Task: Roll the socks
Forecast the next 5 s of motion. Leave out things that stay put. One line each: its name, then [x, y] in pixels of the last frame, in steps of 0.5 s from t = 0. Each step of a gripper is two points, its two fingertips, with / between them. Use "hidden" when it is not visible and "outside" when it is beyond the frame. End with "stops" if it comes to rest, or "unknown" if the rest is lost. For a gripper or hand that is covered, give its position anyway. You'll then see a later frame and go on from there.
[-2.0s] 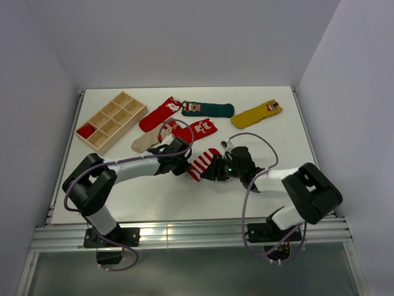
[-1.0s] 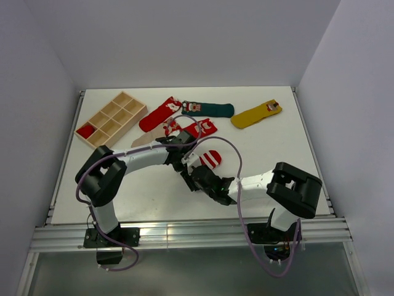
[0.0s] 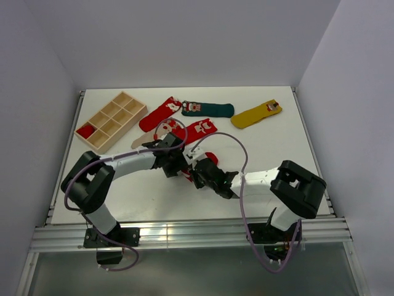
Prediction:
robot's left gripper: [177, 173]/[187, 168] [171, 176]/[183, 165] [186, 179]/[197, 169] [195, 175]/[200, 170] [199, 174]/[199, 174] [196, 170]/[196, 170] [190, 163]/[190, 163] [190, 163]/[190, 163] [190, 163]/[191, 163] [191, 162]/[191, 162] [179, 165]/[188, 159]
robot's right gripper: [192, 176]/[192, 176] [196, 176]/[196, 176] [201, 177]/[201, 177] [203, 177]/[203, 177] [207, 169]/[211, 170] [211, 163]/[216, 164] [207, 152]/[212, 152] [196, 162]/[203, 158] [193, 171]/[200, 166] [196, 170]/[197, 170] [196, 169]/[196, 169]

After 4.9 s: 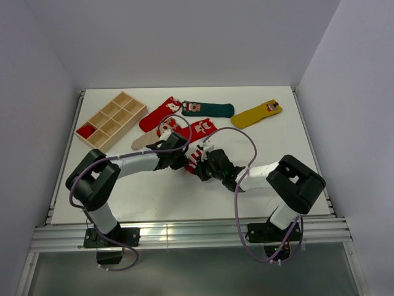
robot's left gripper: [184, 164]/[188, 162] [177, 164]/[190, 156] [181, 167]/[191, 160] [188, 162]/[189, 161] [190, 161]/[191, 160] [191, 161]/[191, 160] [191, 161]/[191, 161] [191, 161]/[191, 160] [190, 159]/[190, 158] [179, 165]/[189, 159] [173, 168]/[183, 160]
robot's right gripper: [195, 170]/[195, 170] [195, 170]/[195, 170] [195, 169]/[195, 169] [195, 169]/[195, 169] [196, 165]/[201, 164] [192, 171]/[200, 166] [191, 169]/[198, 163] [190, 171]/[197, 165] [194, 164]/[194, 164] [191, 166]/[191, 166] [190, 171]/[190, 171]

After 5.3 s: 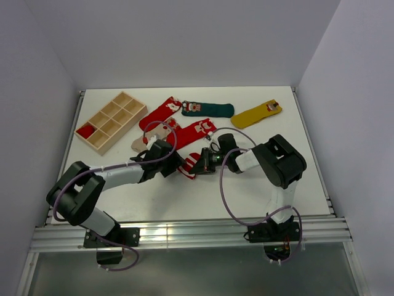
robot's left gripper: [176, 169]/[185, 161] [180, 168]/[186, 163] [188, 163]/[188, 163] [188, 163]/[188, 163] [188, 163]/[188, 163] [185, 165]/[187, 164] [175, 164]/[183, 159] [179, 167]/[186, 162] [183, 167]/[189, 162] [189, 162]/[189, 162] [189, 163]/[189, 163]
robot's right gripper: [190, 173]/[190, 173] [191, 172]/[191, 172] [193, 169]/[196, 170] [188, 173]/[197, 167] [188, 176]/[196, 169] [192, 173]/[192, 172] [193, 171]/[194, 171] [193, 171]/[194, 171] [192, 171]/[193, 171] [193, 169]/[196, 170] [192, 166]/[201, 163]

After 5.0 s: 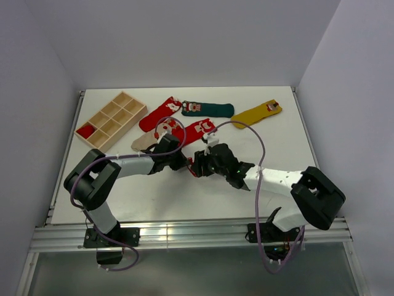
red and white striped sock: [196, 166] [196, 166] [196, 166] [195, 167] [192, 170] [192, 173] [194, 174] [193, 173] hidden [190, 173] hidden
robot's left gripper: [189, 163]/[189, 163] [190, 163]/[190, 163] [190, 164]/[190, 164] [182, 167]/[189, 162] [179, 169]/[189, 162] [183, 170]/[189, 165] [188, 168]/[189, 167] [188, 168]/[188, 167] [186, 168]/[187, 168] [185, 168]/[186, 167] [175, 172]/[183, 165]
robot's right gripper: [192, 167]/[201, 163] [190, 173]/[199, 166] [191, 171]/[196, 167] [192, 168]/[192, 168] [189, 172]/[190, 172] [189, 173]/[190, 173] [189, 176]/[196, 174] [186, 176]/[195, 171] [186, 181]/[195, 175] [187, 179]/[191, 177] [185, 178]/[188, 176]

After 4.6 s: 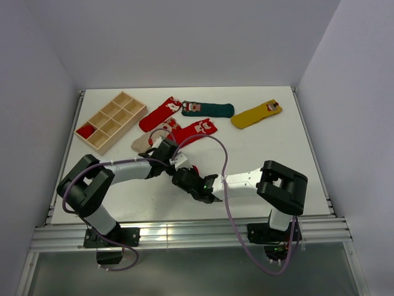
red and white striped sock: [190, 173] [185, 171] [185, 170] [187, 170] [188, 170] [188, 170] [191, 167] [196, 165] stops
robot's left gripper: [184, 168]/[185, 167] [173, 171]/[182, 163] [174, 171]/[182, 163] [179, 171]/[186, 165] [183, 171]/[191, 164] [184, 171]/[192, 163] [189, 167]/[192, 164] [194, 164]/[198, 162] stops
robot's right gripper: [187, 180]/[190, 177] [185, 176]/[188, 175] [188, 175]/[190, 175] [190, 175]/[191, 175] [191, 174]/[192, 175] [191, 173]/[192, 174] [192, 172]/[193, 173] [198, 170]/[203, 172] [207, 167]/[210, 168] [204, 167]/[207, 168] [202, 166]/[205, 166]

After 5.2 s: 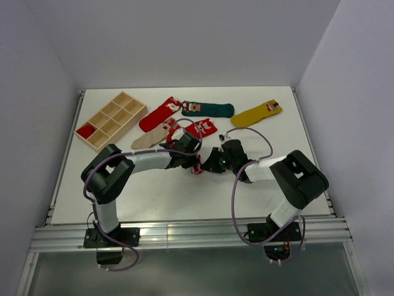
red and white striped sock: [196, 165] [196, 165] [195, 165] [194, 164] [178, 159] [135, 118] [103, 109] [93, 107] [100, 114] [100, 118] [97, 118]
robot's left gripper: [194, 165]/[198, 163] [192, 166]/[199, 162] [191, 166]/[199, 163] [195, 164]/[196, 164] [179, 161]/[180, 161] [132, 115]/[133, 114] [96, 107]/[97, 107] [93, 107]/[94, 107] [99, 113]/[99, 113] [98, 118]/[99, 118] [95, 121]/[96, 120]
robot's right gripper: [201, 167]/[202, 167] [202, 167]/[202, 167] [202, 167]/[202, 167] [201, 167]/[202, 167] [214, 151]/[224, 152] [225, 149]/[242, 147] [221, 152]/[237, 150] [215, 149]/[231, 148] [214, 148]/[230, 147] [216, 148]/[232, 146] [217, 147]/[234, 145]

